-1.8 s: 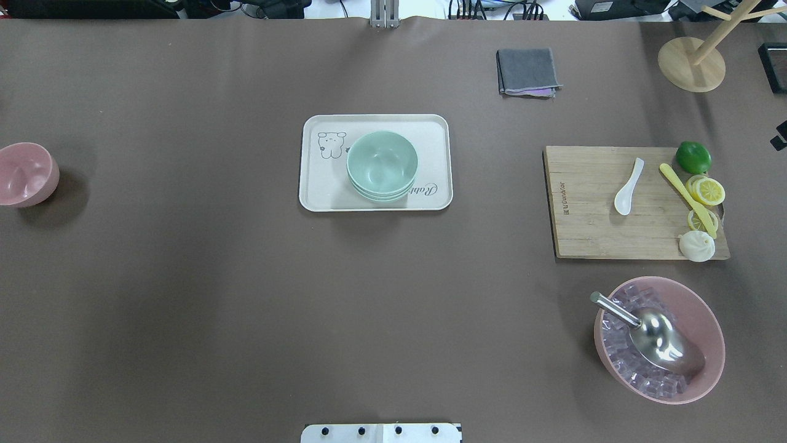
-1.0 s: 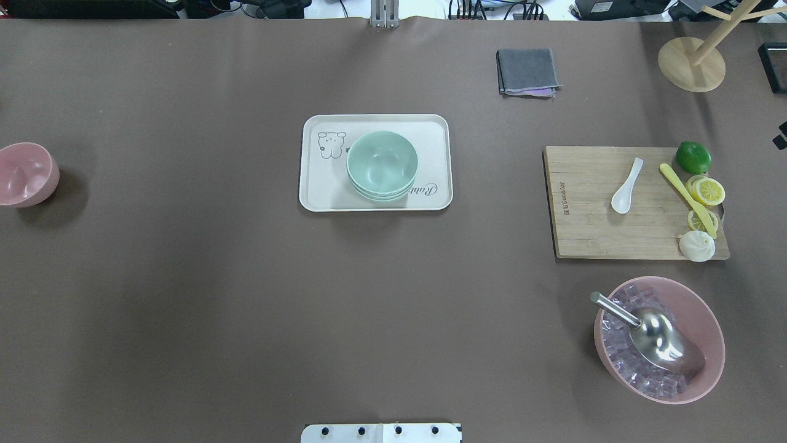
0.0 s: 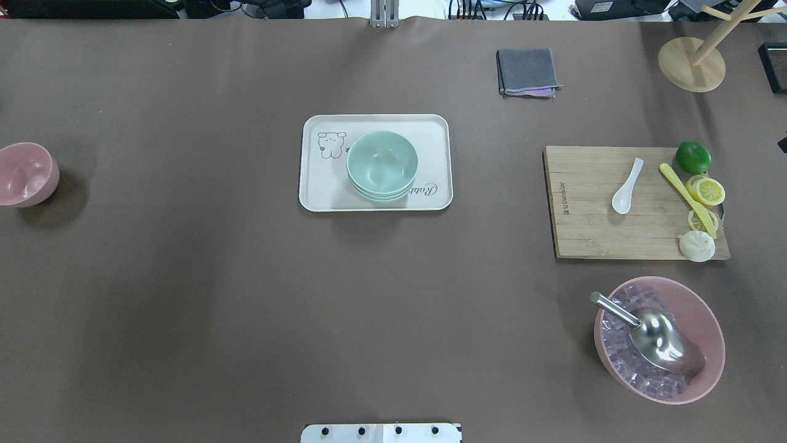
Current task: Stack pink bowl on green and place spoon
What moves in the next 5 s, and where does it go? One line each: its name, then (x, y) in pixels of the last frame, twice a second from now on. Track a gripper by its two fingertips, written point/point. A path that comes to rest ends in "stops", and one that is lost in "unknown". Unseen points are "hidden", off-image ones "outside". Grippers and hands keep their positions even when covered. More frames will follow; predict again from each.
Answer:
robot's left gripper: outside outside outside outside outside outside outside outside outside outside/(10, 134) outside/(21, 136)
robot's right gripper: (783, 149)/outside (782, 153)/outside (753, 150)/outside (661, 136)/(707, 138) (620, 151)/(660, 161) (617, 163)/(651, 172) (617, 166)/(645, 173) (625, 172)/(631, 174) (626, 173)/(630, 174) (626, 174)/(629, 175) (631, 162)/(634, 164)

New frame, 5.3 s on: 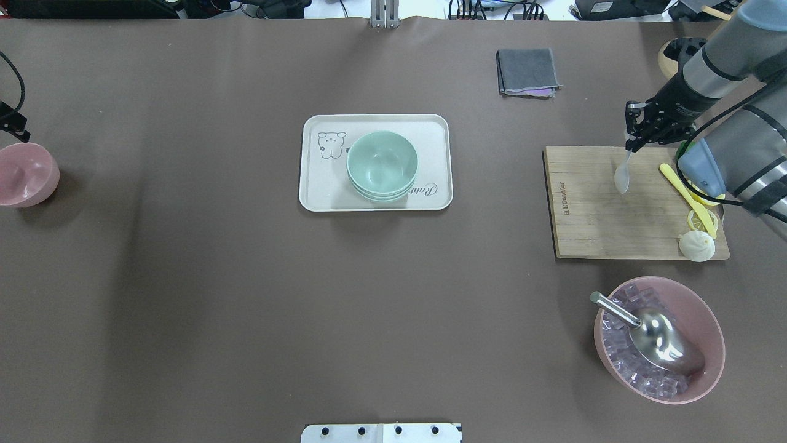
small pink bowl: (23, 175) (23, 175) (28, 171) (100, 134) (230, 106) (343, 113) (376, 142) (382, 155) stops
white ceramic spoon: (626, 169) (619, 155) (613, 147) (591, 126) (577, 123) (561, 129) (528, 123) (483, 117) (433, 126) (382, 143) (387, 148)
robot's left gripper: outside/(25, 139) outside/(16, 159) outside/(6, 165) (58, 126)/(61, 126) (199, 106)/(201, 106) (306, 118)/(308, 118) (340, 146)/(342, 145) (338, 149)/(354, 147) (219, 124)/(261, 115) (153, 111)/(193, 100) (142, 109)/(182, 98)
robot's right gripper: (628, 149)/(632, 150) (621, 137)/(625, 138) (616, 128)/(619, 129) (595, 104)/(598, 106) (579, 102)/(583, 103) (564, 108)/(567, 109) (532, 100)/(536, 101) (494, 93)/(498, 95) (441, 99)/(444, 101) (394, 122)/(400, 126) (441, 112)/(474, 134)

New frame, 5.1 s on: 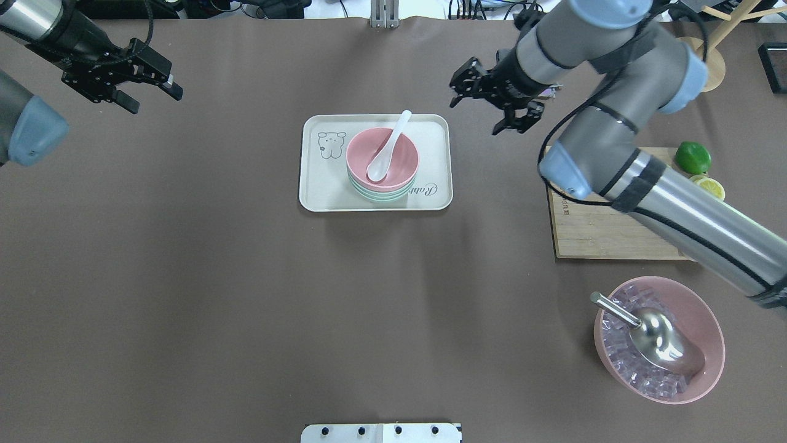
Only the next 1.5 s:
robot's left gripper: (138, 107)/(178, 96) (52, 102)/(91, 100) outside/(0, 108) outside
robot's right gripper: (459, 106)/(495, 130) (636, 98)/(675, 113) (772, 118)/outside outside

